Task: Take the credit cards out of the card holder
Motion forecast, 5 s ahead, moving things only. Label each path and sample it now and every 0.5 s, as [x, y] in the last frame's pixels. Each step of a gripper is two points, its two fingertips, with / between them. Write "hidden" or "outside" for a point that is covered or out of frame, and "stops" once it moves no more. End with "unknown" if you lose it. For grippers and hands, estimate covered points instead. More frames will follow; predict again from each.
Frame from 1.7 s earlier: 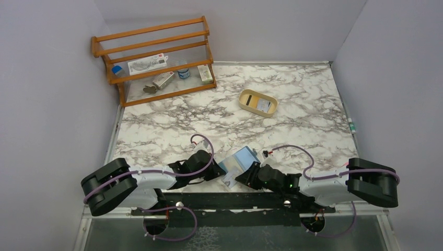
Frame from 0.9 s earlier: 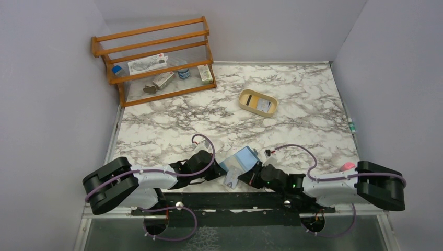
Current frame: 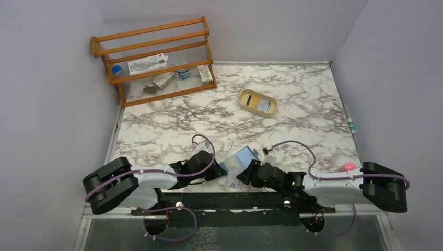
light grey credit card: [233, 178] [230, 177] [230, 178] [232, 178] [239, 175] [251, 153] [259, 118] [265, 97] [266, 100] [265, 102] [266, 104]
robot's right gripper: [237, 176]/[245, 178] [229, 179]/[236, 180] [233, 181]/[236, 181] [236, 182]/[236, 182] [242, 179]/[242, 179] [252, 165]/[252, 165] [257, 117]/[257, 117] [267, 97]/[267, 97] [268, 104]/[268, 104] [268, 105]/[268, 105] [269, 108]/[269, 108]

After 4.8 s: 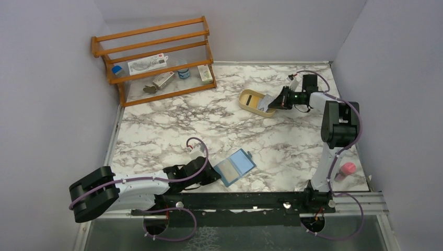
blue card holder: [235, 167] [235, 167] [235, 168] [236, 158] [234, 163] [235, 166] stops
robot's left gripper: [220, 177]/[220, 177] [220, 177]/[220, 177] [220, 176]/[220, 176] [226, 161]/[226, 161] [219, 167]/[219, 167] [218, 171]/[218, 171] [218, 170]/[218, 170] [217, 170]/[217, 170] stops
robot's right gripper: [269, 106]/[269, 106] [269, 106]/[271, 107] [273, 99]/[277, 101] [253, 108]/[259, 107] [237, 164]/[243, 162] [222, 167]/[230, 163] [220, 166]/[226, 162] [226, 164]/[226, 164] [223, 165]/[228, 162] [224, 171]/[230, 167] [221, 173]/[227, 168]

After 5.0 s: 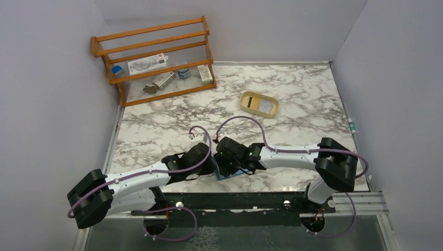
robot's right gripper: [220, 173]/[227, 168] [219, 175]/[227, 169] [219, 175]/[228, 168] [224, 176]/[233, 170] [224, 176]/[232, 170] [229, 169]/[239, 165] [238, 160]/[250, 157] [222, 168]/[230, 162] [221, 169]/[229, 164] [221, 168]/[229, 164] [219, 168]/[225, 164]

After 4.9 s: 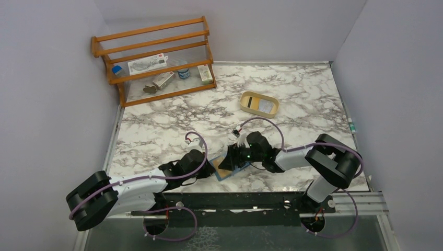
blue card holder: [230, 165] [230, 172] [230, 180] stops
robot's left gripper: [215, 170]/[215, 170] [214, 169]/[214, 169] [217, 163]/[217, 163] [215, 164]/[219, 163] [214, 164]/[222, 163] [221, 166]/[227, 167] [221, 166]/[227, 166] [221, 166]/[227, 166] [221, 166]/[227, 166] [221, 166]/[227, 167] [218, 169]/[224, 170]
robot's right gripper: [219, 168]/[225, 164] [220, 173]/[226, 168] [222, 187]/[227, 184] [222, 183]/[226, 178] [224, 175]/[224, 170] [228, 160]/[231, 153] [238, 190]/[245, 186] [234, 200]/[240, 196] [239, 199]/[245, 195] [242, 196]/[242, 196] [243, 183]/[243, 183]

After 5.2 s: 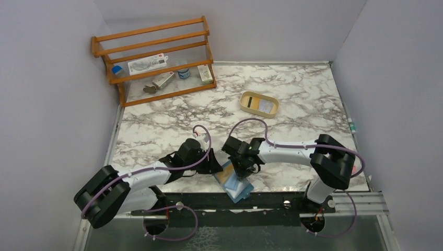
blue card holder: [233, 182] [233, 180] [230, 160] [230, 157] [231, 154] [233, 156] stops
robot's left gripper: [217, 170]/[223, 170] [217, 171]/[222, 170] [223, 171]/[223, 171] [223, 169]/[223, 169] [226, 161]/[226, 161] [222, 167]/[222, 167] stops
robot's right gripper: [241, 178]/[241, 178] [240, 175]/[240, 175] [227, 150]/[227, 150] [230, 140]/[240, 135] [228, 148]/[234, 144] [229, 156]/[235, 154] [226, 156]/[233, 152] [222, 160]/[230, 154] [224, 158]/[227, 156] [225, 158]/[234, 153] [227, 156]/[237, 151]

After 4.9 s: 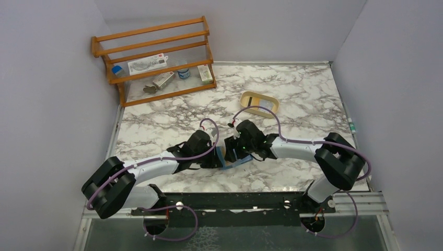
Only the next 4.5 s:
robot's right gripper: [226, 158]/[235, 153] [234, 151]/[244, 146] [244, 142]/[256, 138] [227, 161]/[236, 158] [228, 159]/[238, 156] [225, 158]/[233, 156] [225, 158]/[232, 157] [227, 160]/[234, 159] stops

